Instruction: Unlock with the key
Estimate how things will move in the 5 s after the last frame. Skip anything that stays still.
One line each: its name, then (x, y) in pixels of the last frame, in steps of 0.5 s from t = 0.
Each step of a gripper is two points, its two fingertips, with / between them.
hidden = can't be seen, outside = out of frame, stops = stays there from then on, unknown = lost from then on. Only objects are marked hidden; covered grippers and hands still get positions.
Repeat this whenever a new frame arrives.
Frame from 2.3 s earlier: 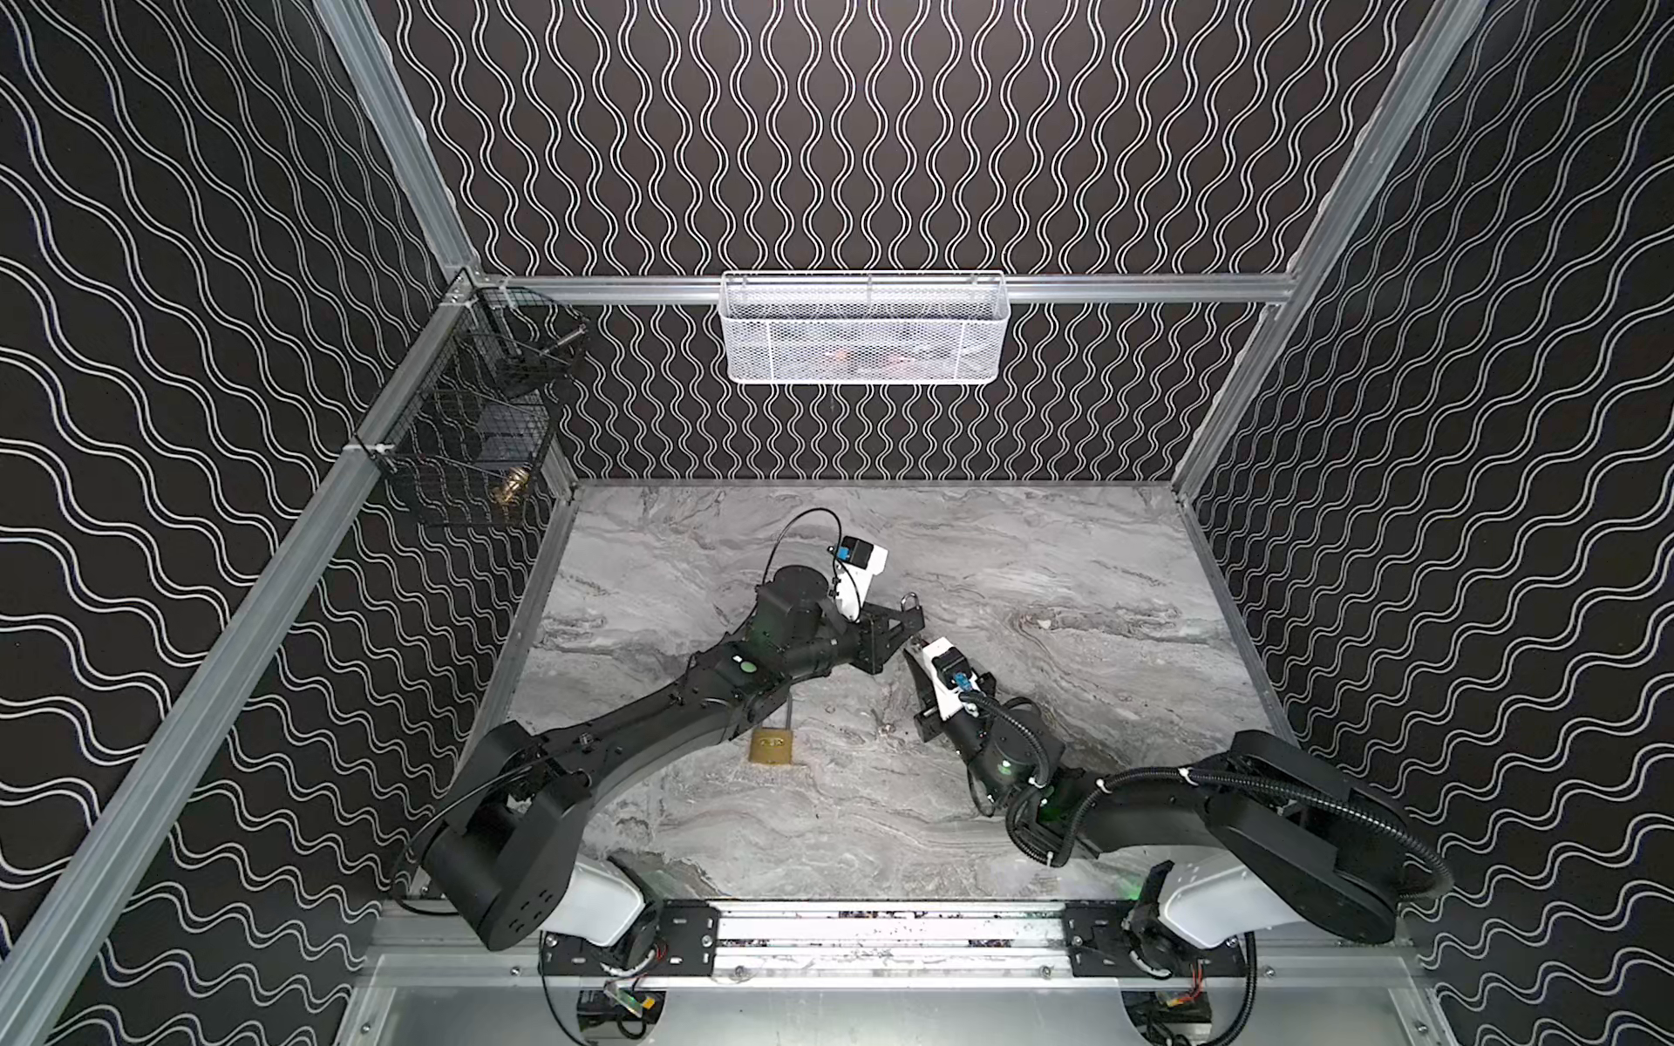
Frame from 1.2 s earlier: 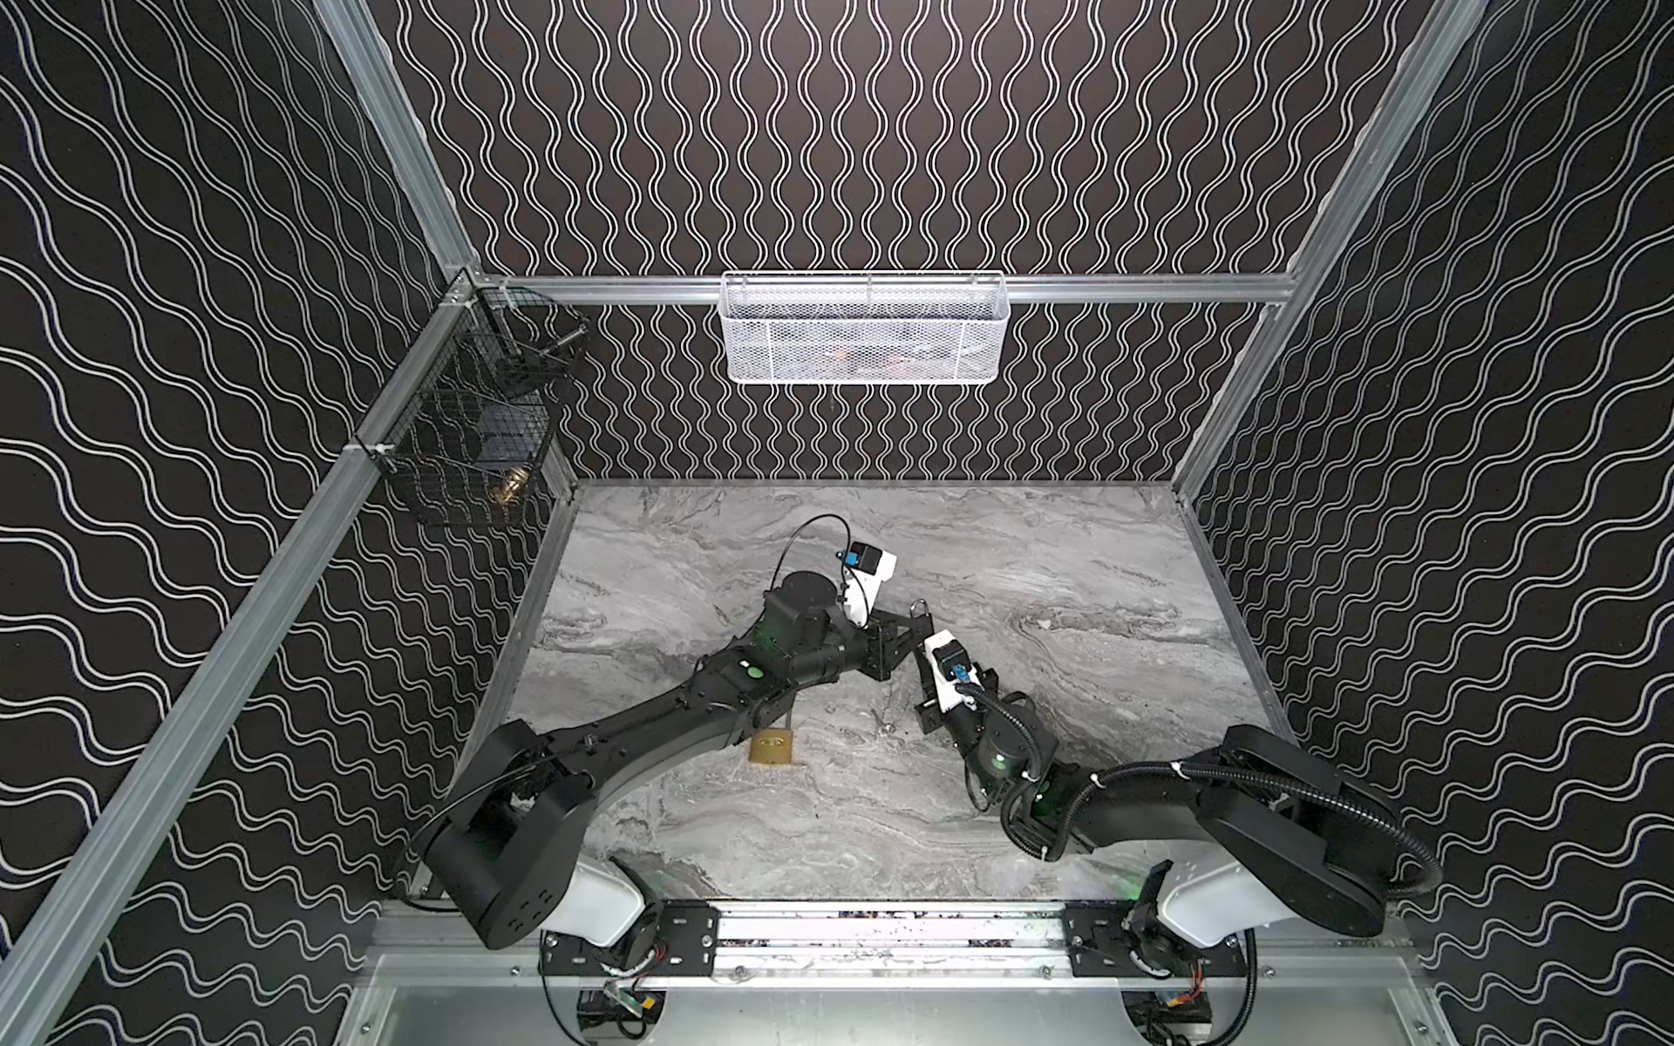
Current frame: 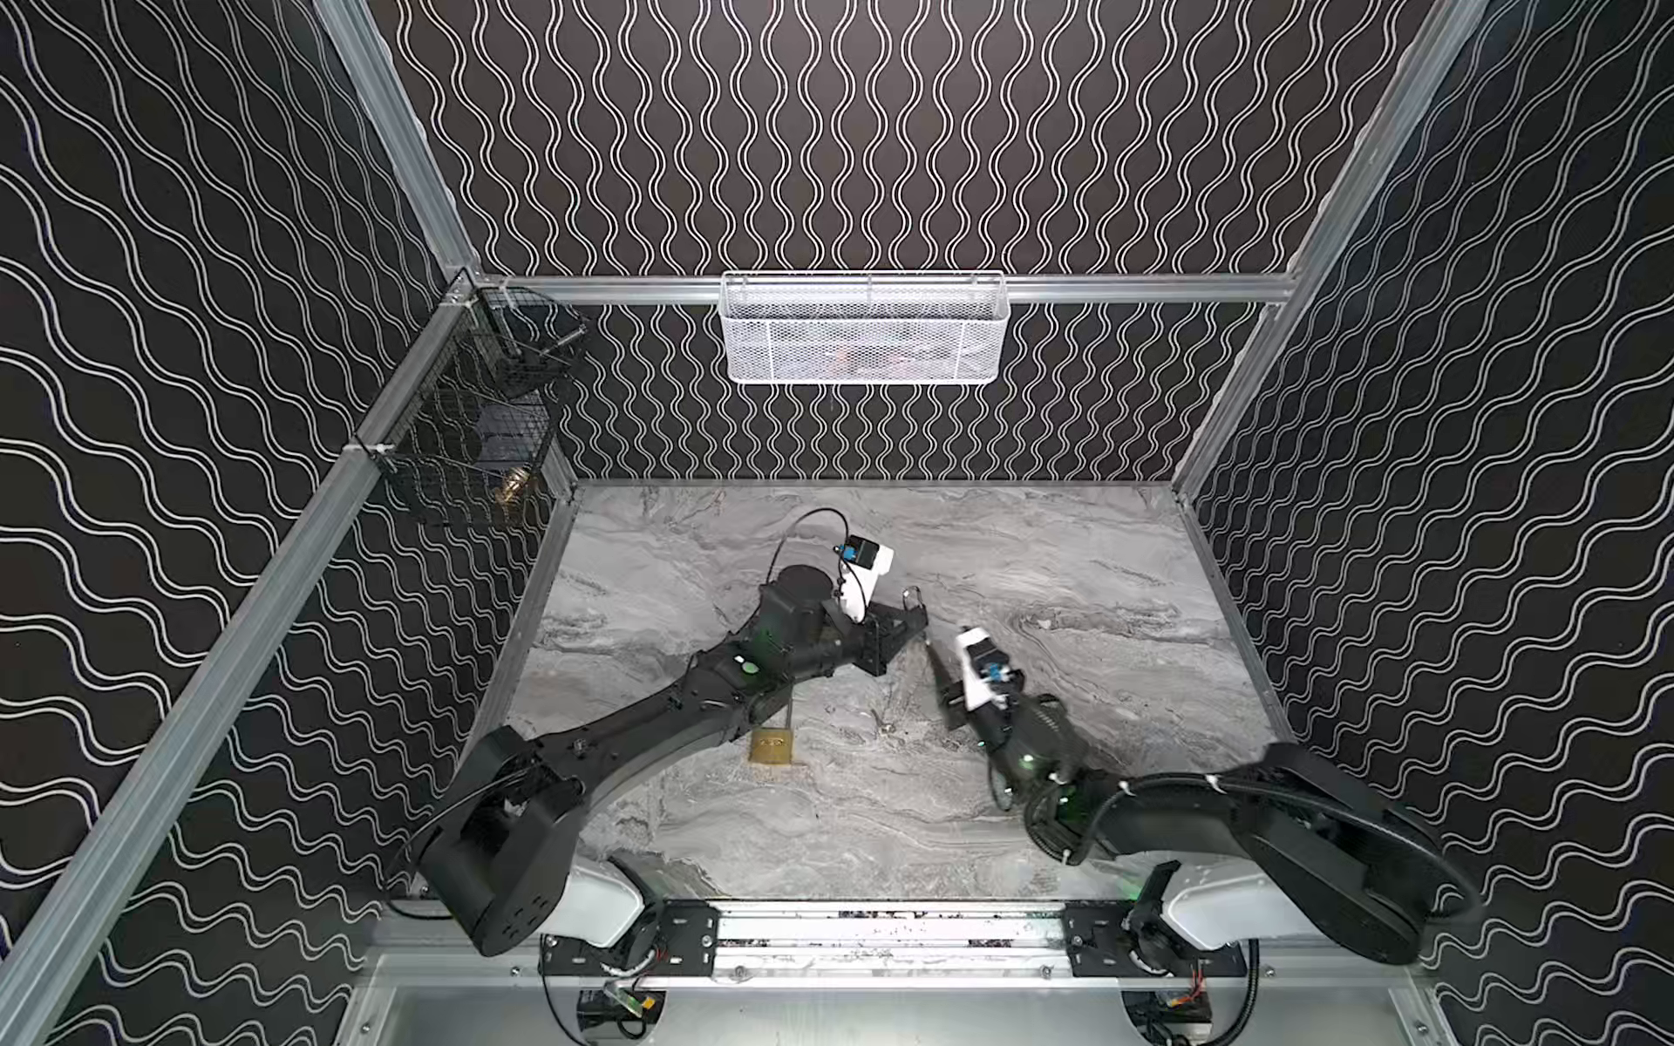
small black padlock: (913, 612) (926, 622) (942, 662) (942, 662) (942, 656) (938, 650) (947, 659) (942, 655) (935, 643) (936, 637) (946, 656)
robot's left gripper: (916, 618)/(920, 619) (927, 625)/(930, 629) (945, 668)/(947, 672) (950, 669)/(952, 673) (944, 661)/(946, 665) (939, 654)/(942, 657) (954, 669)/(955, 672) (946, 659)/(949, 662) (919, 638)/(923, 641) (939, 649)/(940, 653) (949, 663)/(950, 667)
robot's right gripper: (931, 644)/(964, 629) (964, 641)/(1005, 616) (953, 657)/(988, 623) (953, 651)/(967, 634) (956, 641)/(959, 637) (944, 647)/(962, 627) (948, 644)/(956, 635) (953, 629)/(955, 628) (961, 633)/(981, 622) (985, 633)/(995, 627) (971, 638)/(974, 632)

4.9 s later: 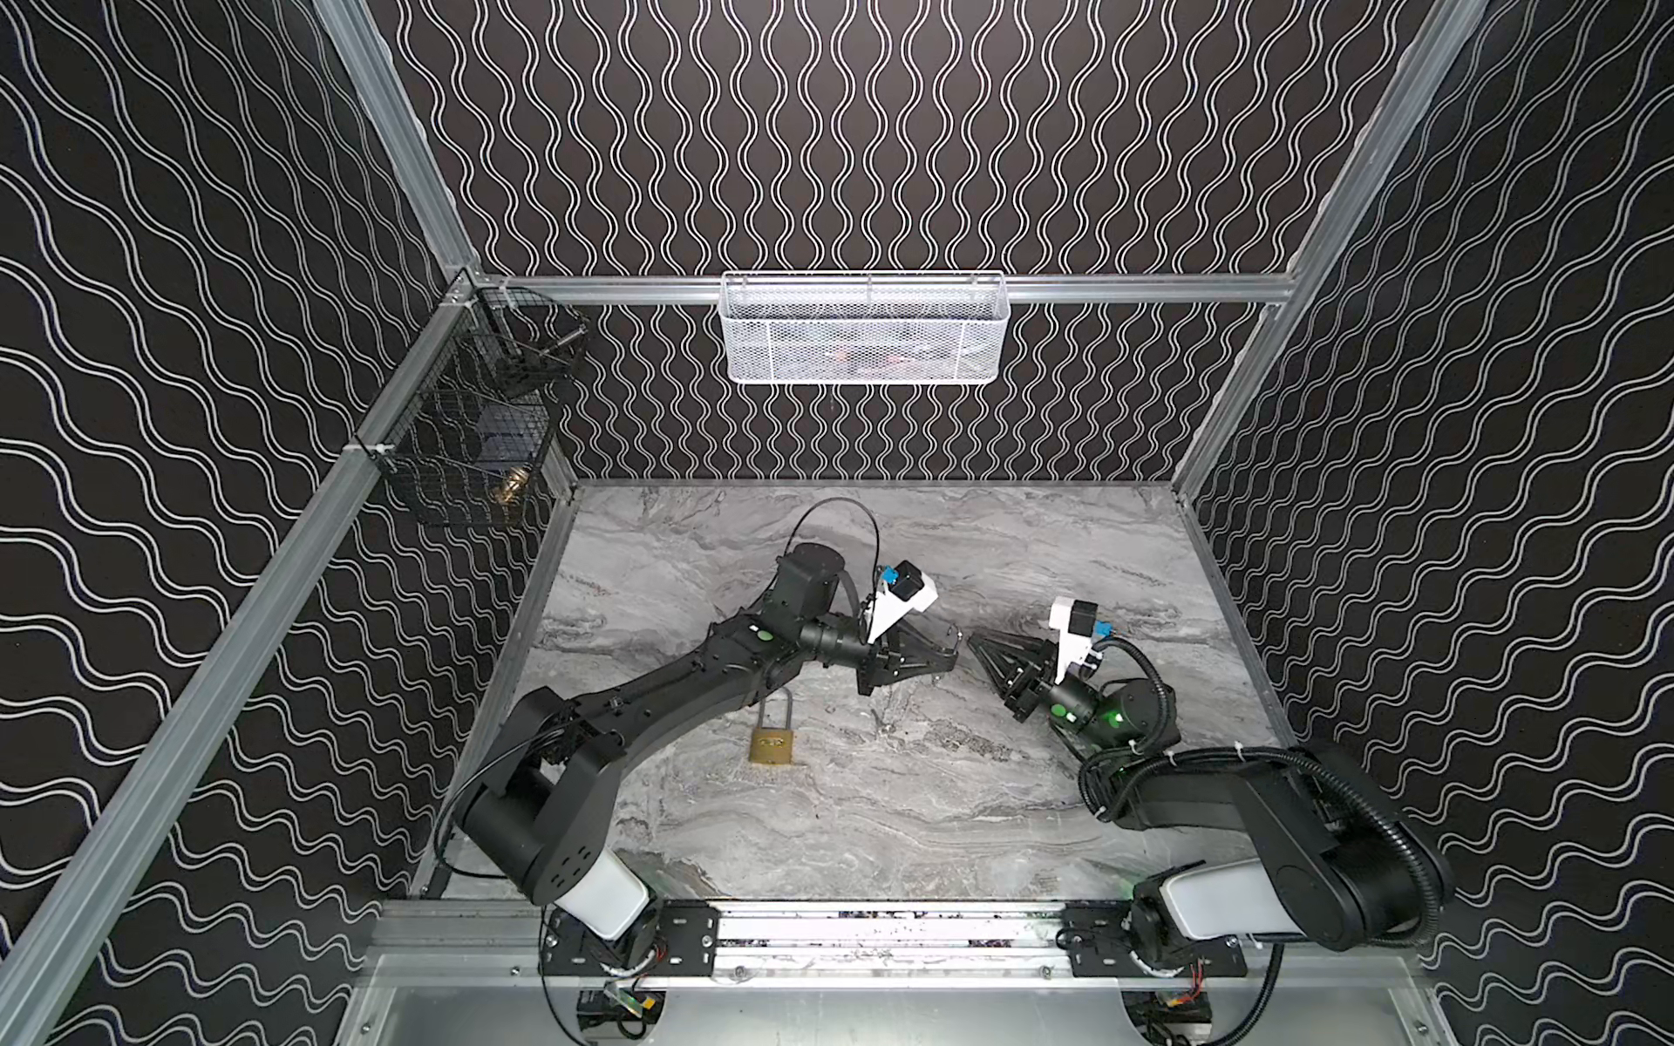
small black padlock: (944, 654) (952, 664) (954, 667) (950, 655) (936, 655) (936, 659) hidden (947, 654) (942, 628) (910, 612) (879, 596)
robot's left gripper: (945, 659)/(946, 663) (951, 668)/(952, 672) (954, 674)/(955, 678) (947, 658)/(948, 662) (934, 659)/(937, 663) (933, 660)/(937, 664) (933, 671)/(936, 675) (931, 662)/(934, 666) (935, 633)/(938, 635) (914, 585)/(917, 585) (881, 593)/(885, 593)
robot's right gripper: (972, 638)/(976, 631) (966, 642)/(969, 635) (961, 646)/(964, 639) (984, 638)/(995, 622) (952, 630)/(966, 616) (926, 627)/(945, 617) (932, 625)/(957, 616) (982, 619)/(1026, 616) (999, 641)/(1044, 624) (978, 652)/(1015, 619) (977, 648)/(1014, 616)

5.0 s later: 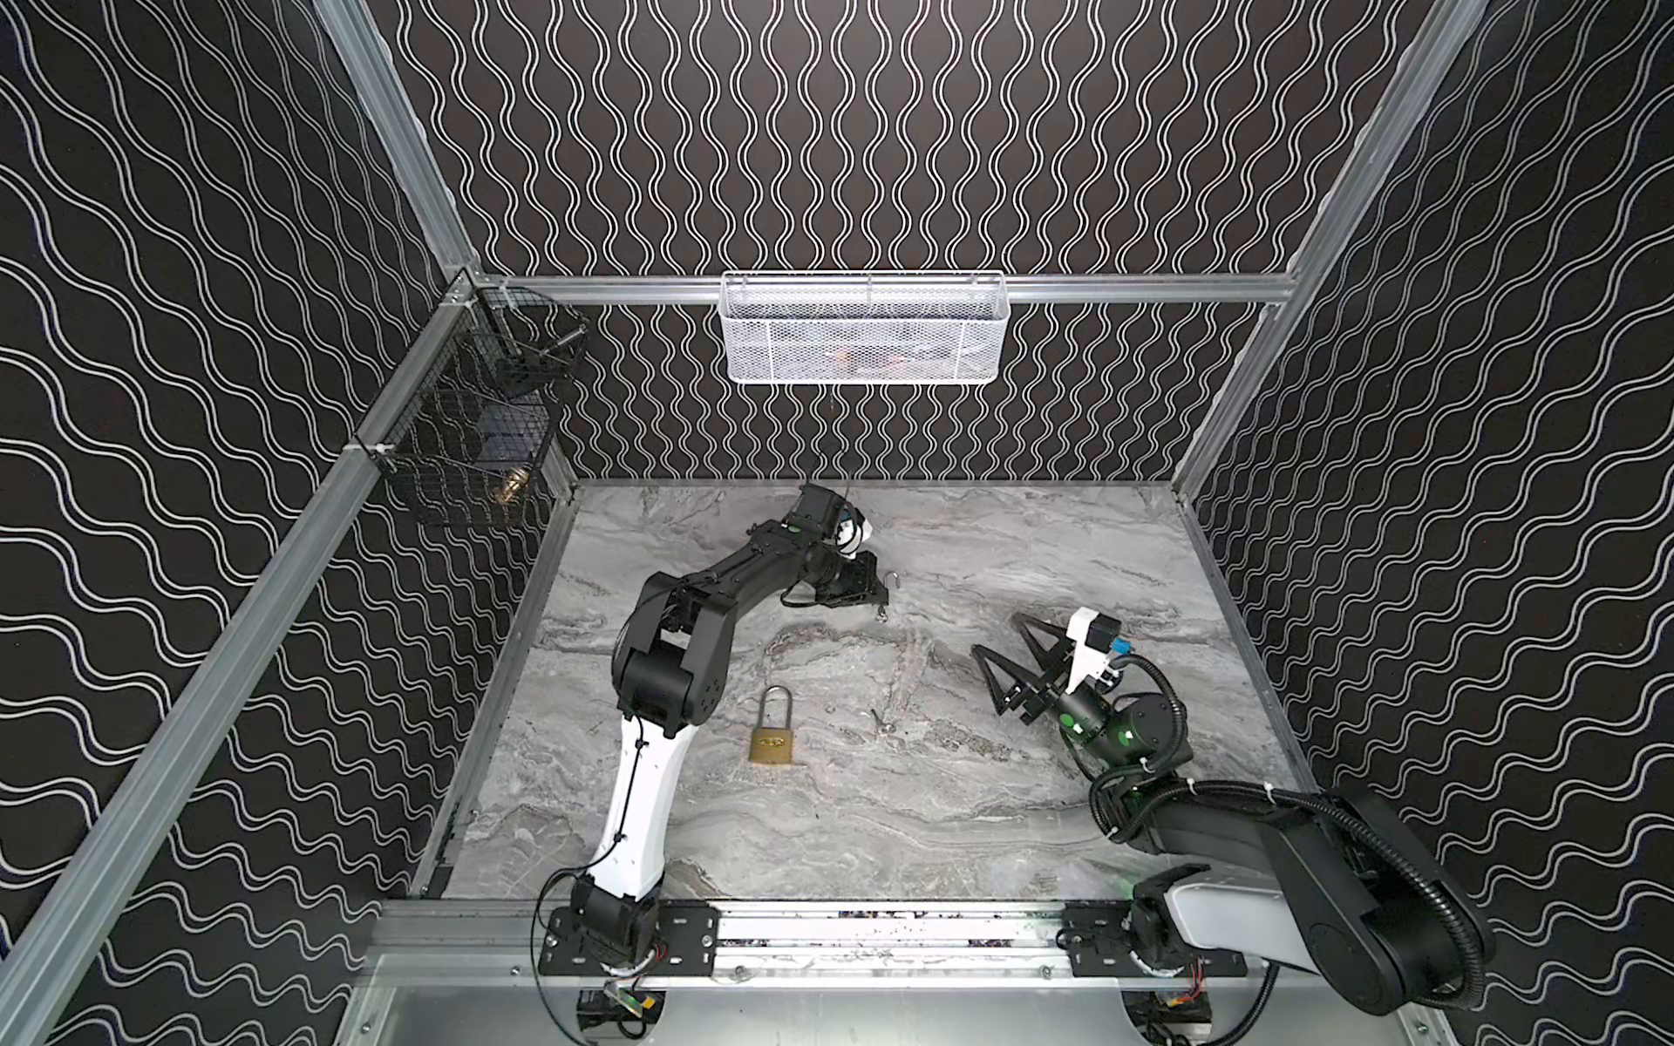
small silver key: (882, 719) (882, 719) (882, 719) (882, 719) (882, 719) (882, 719) (882, 719) (881, 719) (879, 719) (875, 685) (890, 677)
robot's left gripper: (881, 593)/(885, 593) (872, 575)/(875, 574) (864, 577)/(875, 572) (845, 577)/(865, 571) (827, 587)/(852, 584) (799, 645)/(826, 644) (798, 722)/(818, 716) (807, 714)/(825, 708) (809, 712)/(826, 706) (815, 674)/(832, 673) (853, 694)/(868, 711)
robot's right gripper: (977, 648)/(1014, 616) (976, 644)/(1013, 613) (974, 644)/(1010, 613) (973, 644)/(1009, 613) (973, 644)/(1009, 613) (932, 632)/(963, 609) (891, 731)/(911, 713) (881, 733)/(894, 720) (884, 731)/(884, 731) (872, 674)/(873, 673) (897, 678)/(897, 678)

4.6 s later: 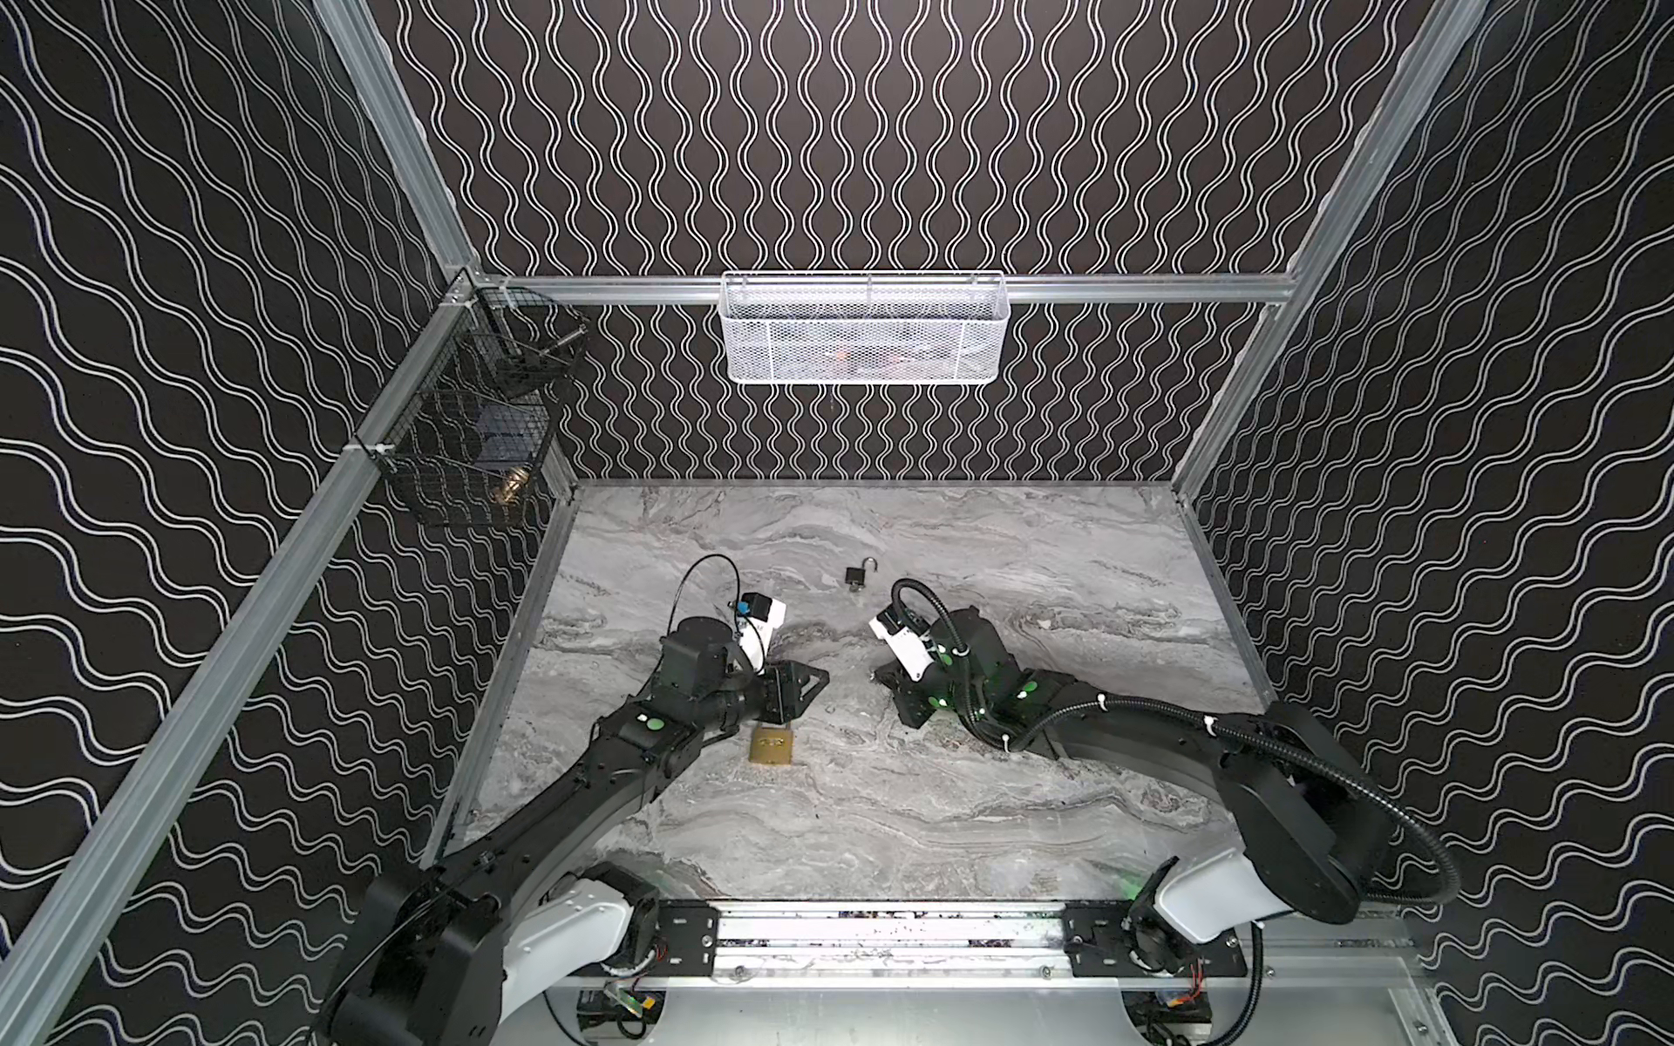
small silver key: (874, 675) (895, 677) (900, 672) (903, 670) (905, 669) (905, 669) hidden hidden hidden (925, 643) (992, 649)
robot's left gripper: (812, 676)/(829, 677) (864, 693)/(878, 712) (894, 676)/(908, 701) (901, 672)/(909, 685) (901, 670)/(906, 679) (902, 673)/(903, 674) (902, 666)/(902, 666) (887, 613)/(887, 613) (862, 637)/(862, 638) (906, 626)/(905, 626) (997, 620)/(997, 620)
robot's right gripper: (876, 674)/(876, 673) (901, 674)/(901, 674) (904, 670)/(904, 669) (906, 669)/(906, 669) (908, 670)/(908, 670) (911, 668)/(911, 668) (921, 662)/(922, 661) (990, 638)/(1006, 633) (964, 651)/(984, 639) (956, 651)/(973, 629) (1040, 642)/(1070, 620)

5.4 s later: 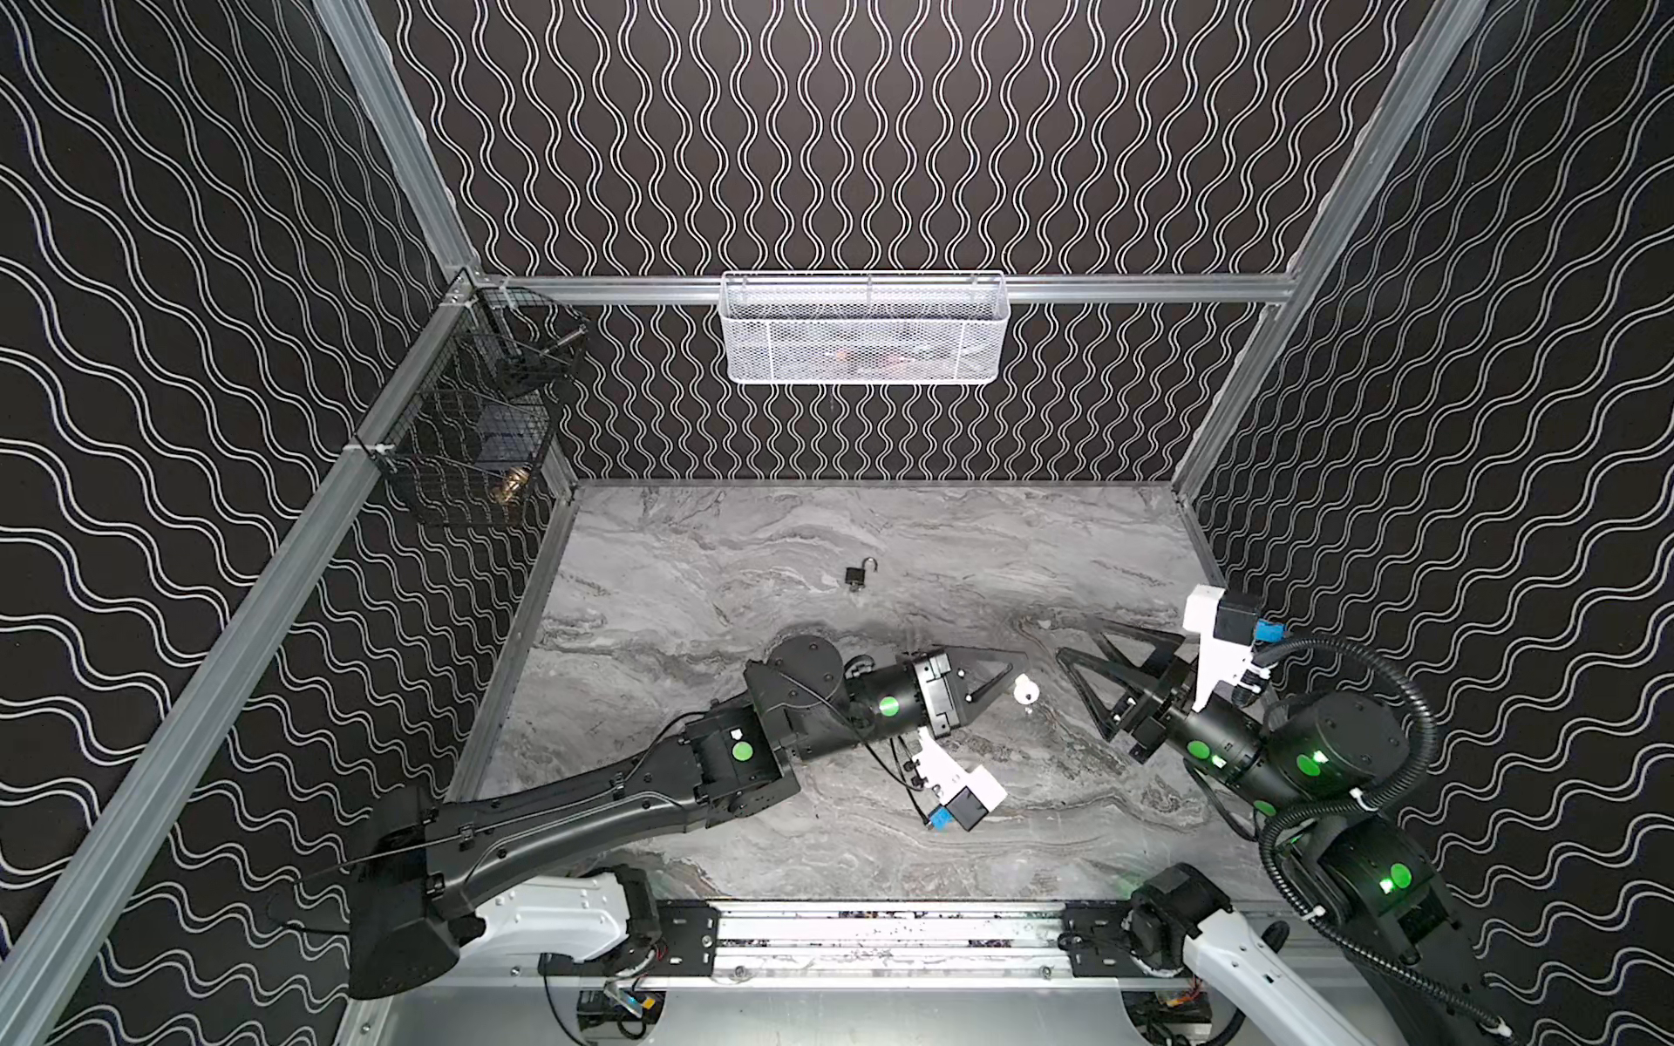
small silver key: (1025, 690) (1028, 688) (1031, 688) (1028, 687) (1028, 684) (1026, 681) (1026, 677) (1033, 669) (1041, 622) (1021, 616) (966, 656)
robot's left gripper: (1023, 658)/(1023, 658) (1025, 656)/(1025, 656) (1027, 656)/(1027, 656) (1030, 660)/(1030, 660) (1030, 660)/(1030, 660) (1029, 659)/(1029, 659) (1027, 658)/(1025, 657) (1037, 668)/(1015, 658) (994, 627)/(965, 631) (801, 540)/(859, 598) (771, 682)/(828, 686)
robot's right gripper: (1060, 652)/(1085, 623) (1052, 683)/(1064, 650) (1048, 695)/(1055, 660) (1031, 689)/(1034, 661) (1030, 694)/(1031, 668) (1027, 693)/(1027, 680) (1026, 687)/(1026, 685) (1029, 682)/(1029, 681) (1037, 632)/(1037, 632) (1033, 615)/(1033, 614) (962, 687)/(962, 686)

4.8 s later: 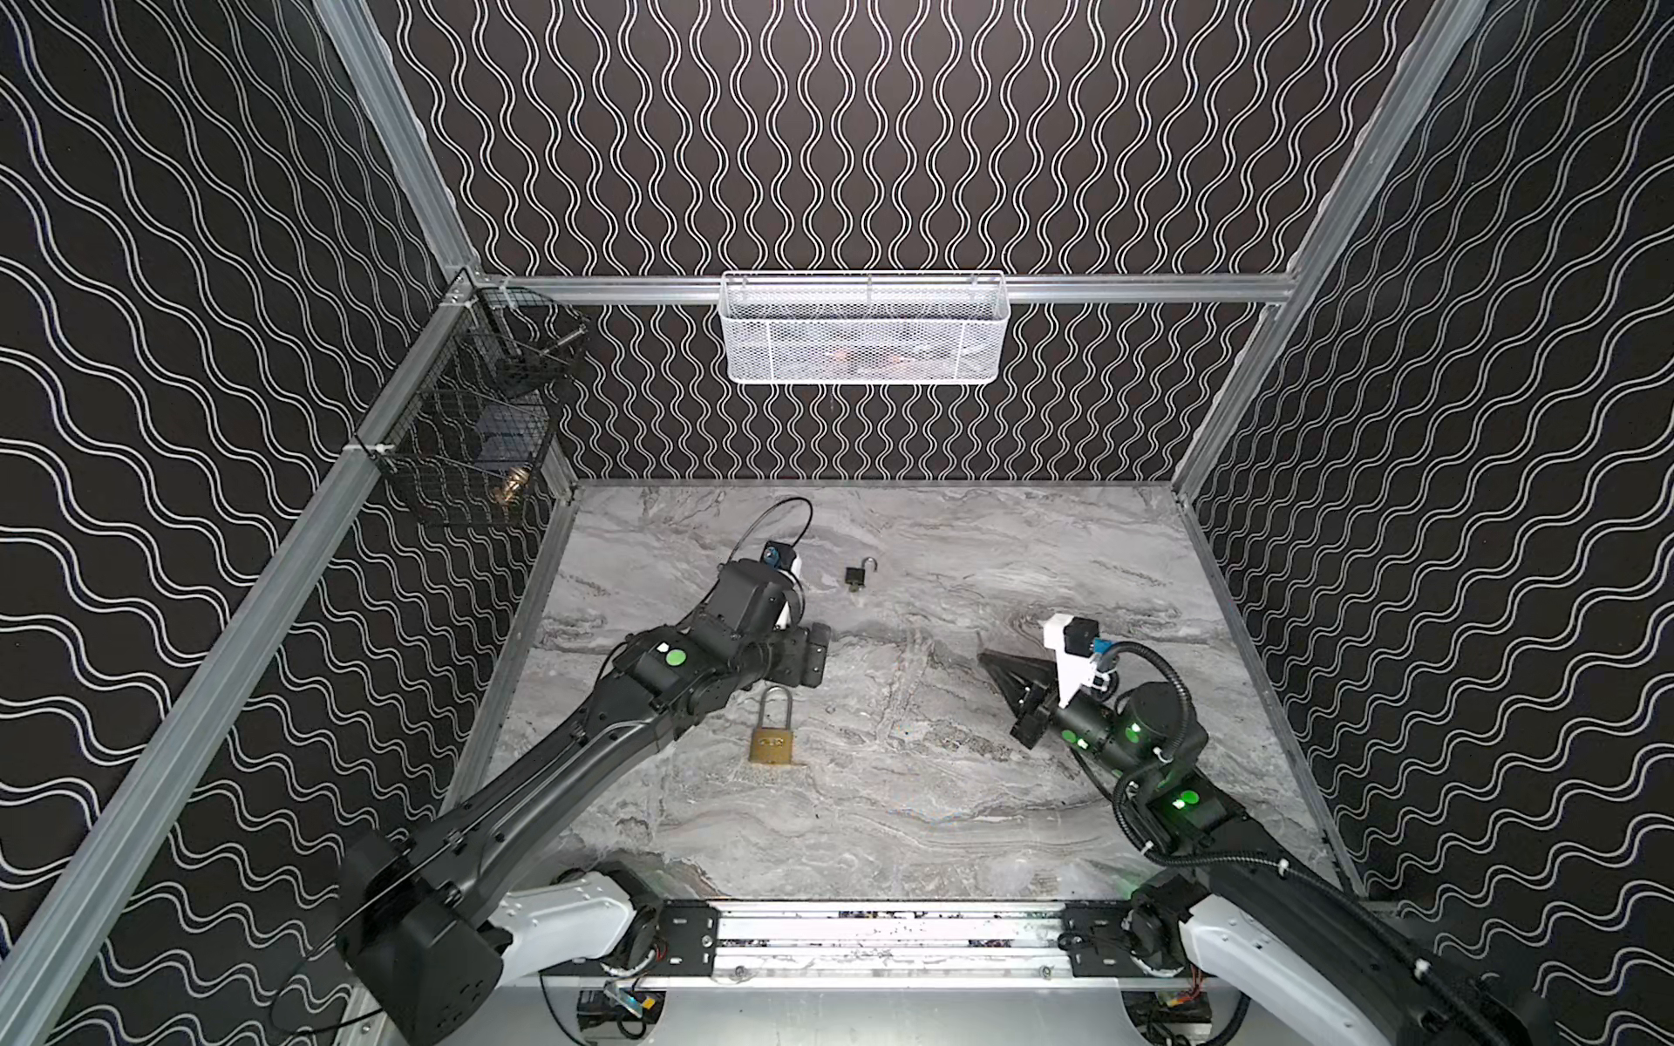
brass padlock: (772, 730) (772, 730) (772, 730) (772, 730) (772, 730) (772, 730) hidden hidden (879, 607) (892, 609) (899, 612)
small silver key: (978, 646) (948, 672) (936, 678) (936, 675) (936, 675) (930, 670) (926, 655) stops
robot's left gripper: (764, 628)/(827, 642) (765, 723)/(805, 722) (751, 743)/(794, 742) (752, 747)/(794, 746) (752, 755)/(796, 754) (760, 751)/(796, 749) (799, 702)/(834, 693) (835, 654)/(868, 642) (875, 624)/(906, 612) (885, 625)/(916, 613) (892, 625)/(923, 613)
robot's right gripper: (984, 656)/(984, 655) (943, 696)/(943, 695) (943, 686)/(943, 686) (941, 686)/(942, 686) (942, 685)/(942, 685) (937, 683)/(937, 682) (930, 658)/(930, 658) stops

